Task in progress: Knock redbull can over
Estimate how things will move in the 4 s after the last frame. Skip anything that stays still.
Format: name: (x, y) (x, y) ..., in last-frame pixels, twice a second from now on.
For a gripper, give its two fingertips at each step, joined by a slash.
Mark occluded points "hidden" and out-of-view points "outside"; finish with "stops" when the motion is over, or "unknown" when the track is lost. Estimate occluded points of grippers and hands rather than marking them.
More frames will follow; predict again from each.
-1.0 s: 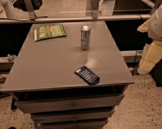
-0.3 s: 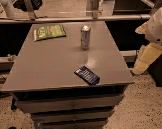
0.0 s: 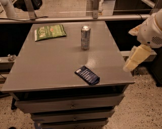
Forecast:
silver and blue Red Bull can: (86, 38) (86, 38) (86, 38) (86, 38) (86, 38) (82, 39) (77, 44) (70, 49) (68, 51)
robot gripper: (126, 70)/(130, 32) (113, 64)/(120, 32) (100, 58)/(110, 33) (88, 52)/(98, 30) (77, 47)/(87, 27) (71, 45)/(82, 28) (69, 47)/(81, 31) (69, 49)/(82, 34) (80, 52)/(92, 33)

